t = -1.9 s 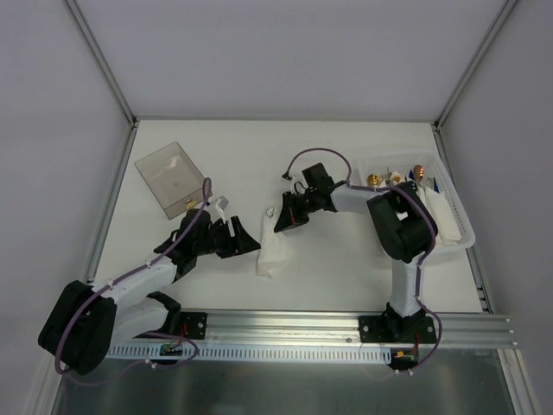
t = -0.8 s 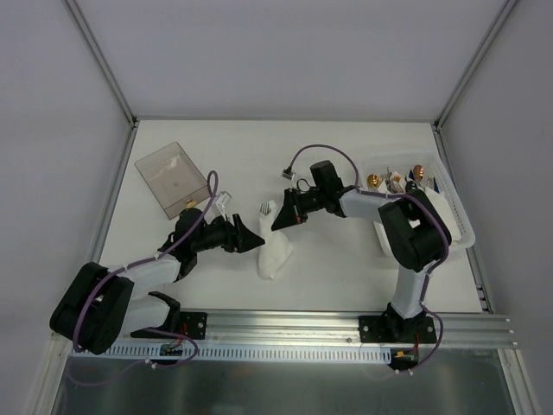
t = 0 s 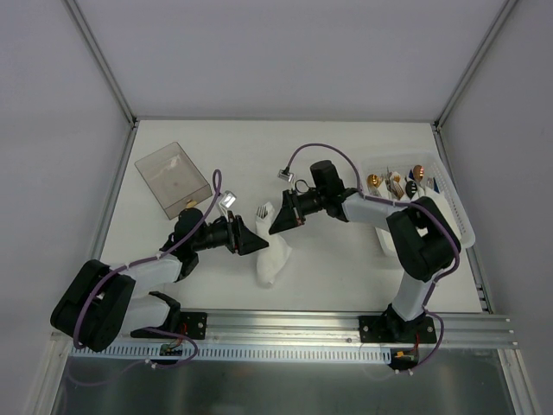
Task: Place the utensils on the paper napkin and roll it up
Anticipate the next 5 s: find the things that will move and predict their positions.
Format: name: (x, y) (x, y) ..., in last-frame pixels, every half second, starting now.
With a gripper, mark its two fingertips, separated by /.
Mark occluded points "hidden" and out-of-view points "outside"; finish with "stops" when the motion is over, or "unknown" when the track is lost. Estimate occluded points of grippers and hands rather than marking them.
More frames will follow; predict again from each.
white napkin roll with utensils: (271, 246) (270, 247) (269, 247) (270, 228) (265, 207) (264, 205) (264, 203) (264, 203) (264, 204) (263, 204) (272, 202)
robot's left gripper: (261, 237)/(268, 242) (264, 239)/(268, 243) (266, 241)/(268, 242) (268, 224)/(268, 224) (262, 202)/(262, 203) stops
robot's right gripper: (269, 232)/(269, 232) (267, 234)/(267, 234) (266, 235)/(266, 235) (280, 189)/(282, 189) (293, 187)/(295, 186) (277, 206)/(283, 201) (271, 210)/(278, 205) (268, 211)/(275, 206) (266, 215)/(272, 211) (265, 216)/(269, 214) (266, 215)/(266, 215)

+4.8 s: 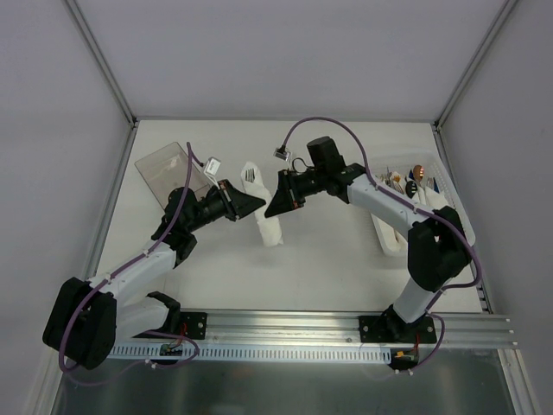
white napkin roll with utensils: (263, 205) (286, 197) (327, 185) (398, 173) (401, 198) (392, 214) (388, 219) (387, 225) stops
robot's left gripper: (264, 200)/(265, 200) (256, 200)/(269, 201) (253, 206)/(270, 209) (255, 212)/(271, 213) (255, 212)/(271, 213) (254, 214)/(270, 215) (252, 215)/(269, 215) (251, 215)/(269, 215) (249, 218)/(268, 217) (246, 217)/(266, 217) (226, 207)/(251, 207)
robot's right gripper: (265, 216)/(266, 215) (278, 207)/(279, 207) (327, 194)/(327, 194) (404, 183)/(404, 182) (404, 210)/(404, 210) (396, 223)/(396, 223) (391, 226)/(391, 226) (390, 233)/(391, 233) (389, 233)/(394, 235) (395, 225)/(405, 227) (393, 196)/(415, 192)

